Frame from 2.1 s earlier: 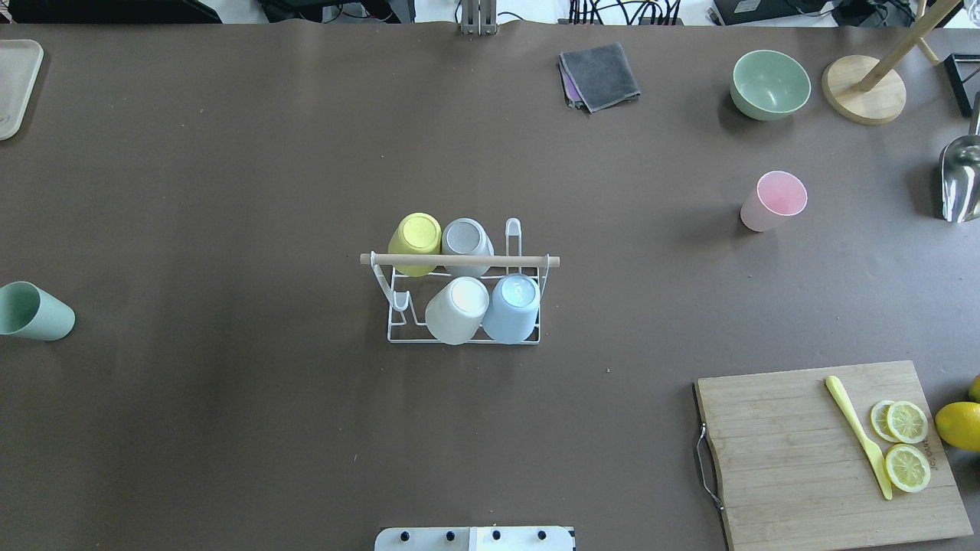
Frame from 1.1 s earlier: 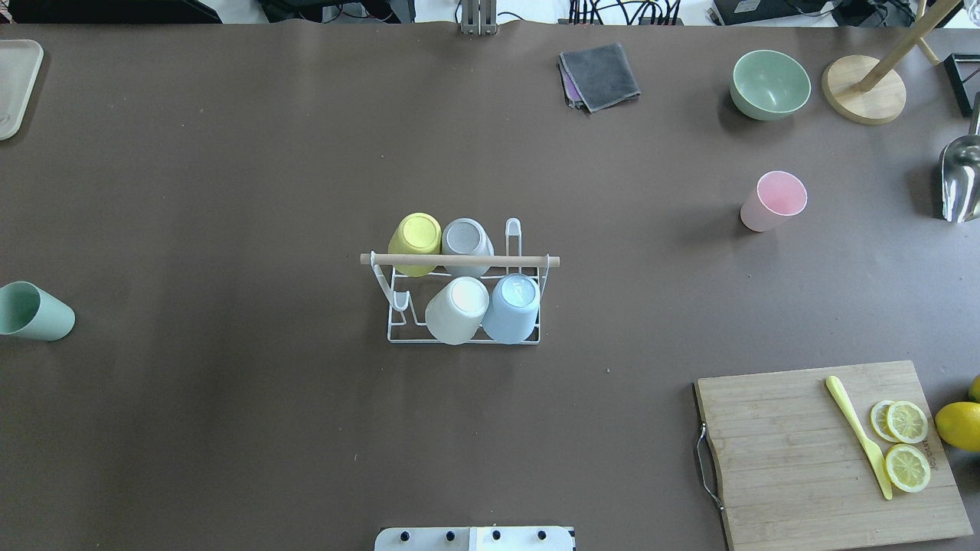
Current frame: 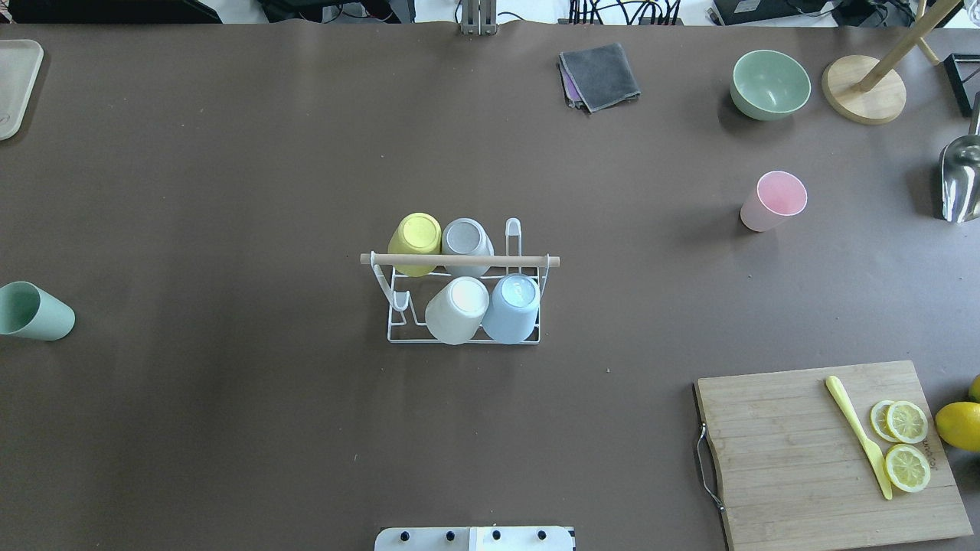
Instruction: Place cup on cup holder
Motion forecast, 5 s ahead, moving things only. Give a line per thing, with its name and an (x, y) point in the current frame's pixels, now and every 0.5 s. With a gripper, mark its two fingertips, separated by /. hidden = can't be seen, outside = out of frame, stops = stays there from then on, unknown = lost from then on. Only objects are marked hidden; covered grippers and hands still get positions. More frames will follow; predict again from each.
robot's left gripper: outside outside outside outside outside outside outside outside/(8, 245) outside/(40, 258) (3, 262)/(62, 266) (13, 277)/(68, 282)
robot's right gripper: outside outside outside outside (955, 166)/outside (888, 167)/(934, 146) (838, 148)/(881, 119) (796, 139)/(835, 106) (763, 143)/(796, 103) (746, 180)/(768, 136) (738, 209)/(753, 163)

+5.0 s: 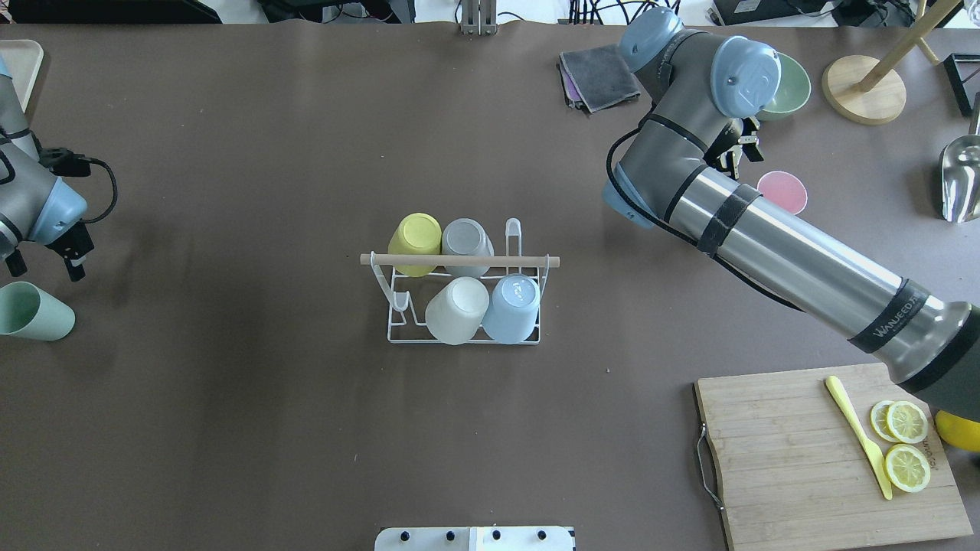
mint green cup: (34, 312) (34, 312) (34, 312) (34, 312) (31, 314) hidden hidden hidden hidden hidden (37, 78)
pink cup: (773, 201) (774, 201) (776, 201) (778, 201) (778, 201) (782, 200) (786, 200) (791, 199) (803, 185) (820, 170) (848, 160)
robot's left gripper: (12, 276)/(68, 281) (19, 288)/(73, 294) (22, 307)/(76, 314) (15, 319)/(71, 327) (14, 322)/(68, 331) (17, 327)/(57, 335) outside/(30, 315) outside outside outside/(15, 118) (50, 56)/(83, 86)
robot's right gripper: (738, 207)/(753, 162) (744, 216)/(749, 170) (754, 218)/(753, 173) (764, 226)/(762, 182) (769, 231)/(767, 187) (774, 233)/(772, 188) (779, 233)/(776, 189) (781, 233)/(778, 189) (783, 222)/(782, 189) (810, 203)/(809, 166) (834, 188)/(840, 150)

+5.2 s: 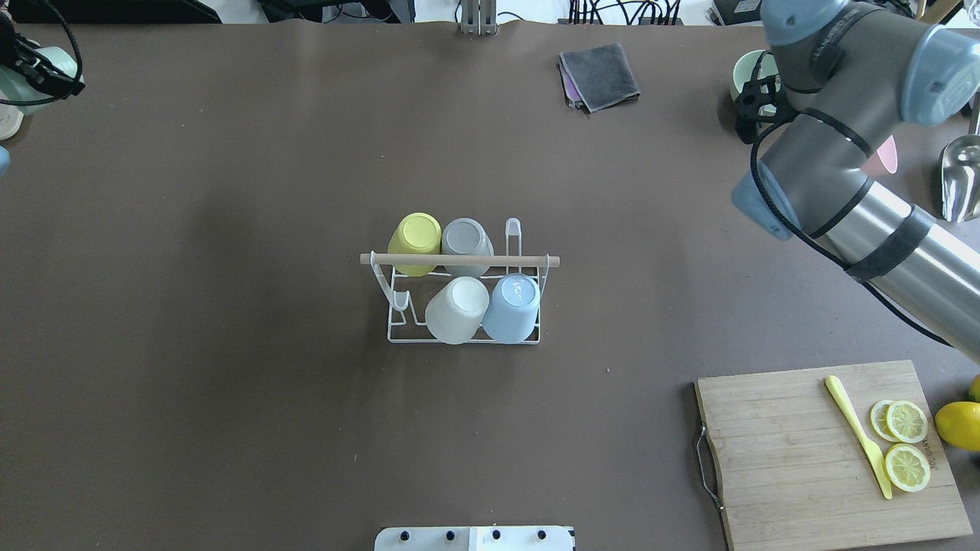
mint green cup: (37, 78) (191, 109) (224, 123) (305, 156) (374, 221) (390, 266) (396, 282) (403, 286) (397, 270) (391, 255) (397, 261)
pink cup: (861, 156) (851, 151) (847, 148) (852, 120) (848, 83) (816, 62) (711, 71) (630, 102) (607, 129) (585, 155) (543, 164)
robot's left gripper: (104, 58)/(136, 86) (199, 87)/(224, 113) (277, 106)/(298, 136) (330, 118)/(353, 150) (379, 183)/(409, 218) (391, 236)/(423, 274) (397, 255)/(428, 293) (405, 258)/(437, 294) (402, 245)/(434, 281) (391, 228)/(424, 263) (397, 233)/(429, 268)
robot's right gripper: (829, 181)/(838, 146) (813, 178)/(820, 150) (804, 157)/(800, 125) (830, 145)/(823, 105) (817, 114)/(814, 72) (786, 81)/(793, 37) (668, 74)/(683, 35) (589, 108)/(600, 68) (570, 143)/(576, 97) (546, 170)/(554, 123) (509, 179)/(520, 134)

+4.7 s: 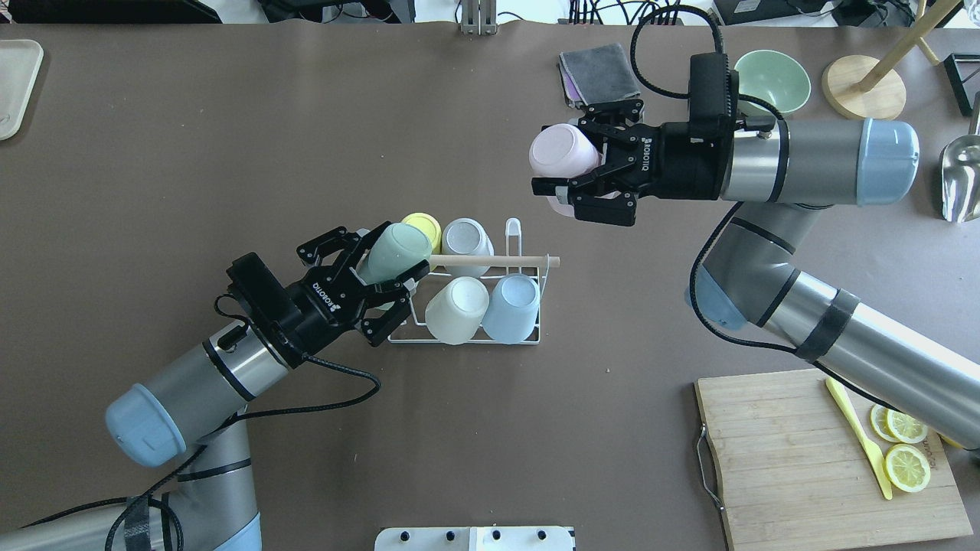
mint green cup: (394, 257) (399, 263) (401, 269) (400, 302) (402, 307) stops
pink cup: (567, 167) (529, 163) (508, 163) (495, 179) (496, 187) (500, 197) (504, 205) (508, 209) (515, 230) (519, 239) (521, 239)
robot's left gripper: (393, 230)/(425, 265) (399, 236)/(430, 271) (401, 244)/(432, 278) (389, 250)/(431, 296) (385, 236)/(430, 287) (345, 214)/(391, 271) (303, 239)/(341, 292) (262, 257)/(296, 304) (157, 231)/(198, 264) outside/(44, 277) outside
robot's right gripper: (531, 181)/(540, 134) (494, 175)/(506, 132) (473, 181)/(485, 139) (463, 197)/(475, 155) (467, 212)/(477, 169) (472, 222)/(482, 180) (476, 225)/(486, 184) (478, 227)/(488, 185) (485, 227)/(497, 170) (492, 214)/(504, 157) (533, 143)/(548, 90)

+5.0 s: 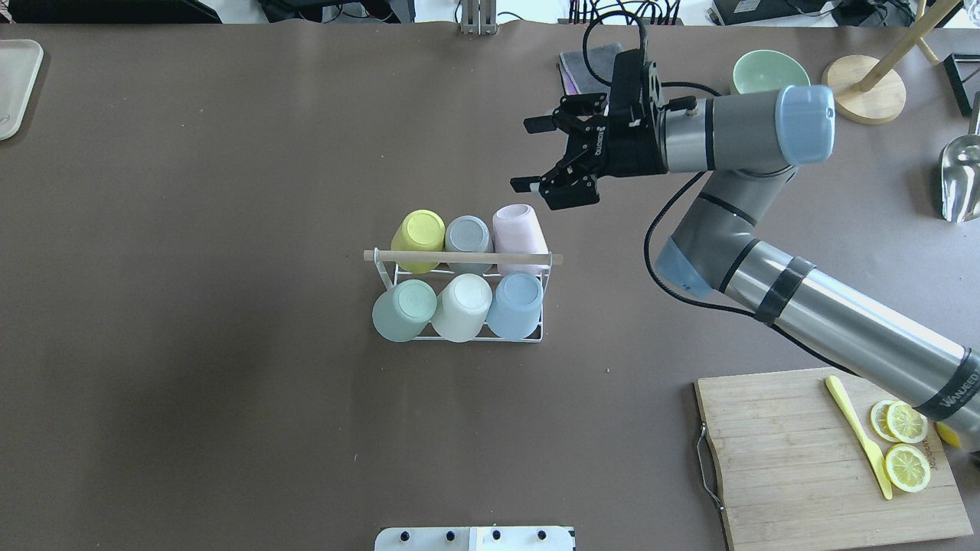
robot's right gripper: (529, 149)/(543, 96) (602, 88)/(626, 49) (695, 65)/(738, 49) (791, 94)/(849, 84) (908, 159)/(972, 155) outside outside outside stops

